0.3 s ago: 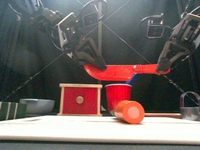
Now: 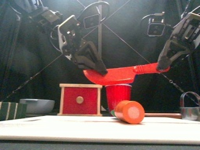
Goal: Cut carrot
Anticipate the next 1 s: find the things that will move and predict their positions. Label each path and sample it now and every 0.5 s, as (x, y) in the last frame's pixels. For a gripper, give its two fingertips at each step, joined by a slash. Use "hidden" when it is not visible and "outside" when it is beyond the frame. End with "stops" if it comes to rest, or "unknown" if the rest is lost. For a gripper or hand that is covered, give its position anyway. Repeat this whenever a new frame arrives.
red plastic knife: (124, 74) (134, 87) (134, 91)
left gripper: (106, 75)/(103, 73) (115, 89)/(112, 87) (115, 93)/(112, 91)
right gripper: (159, 71)/(158, 68) (174, 80)/(172, 76) (175, 85)/(172, 81)

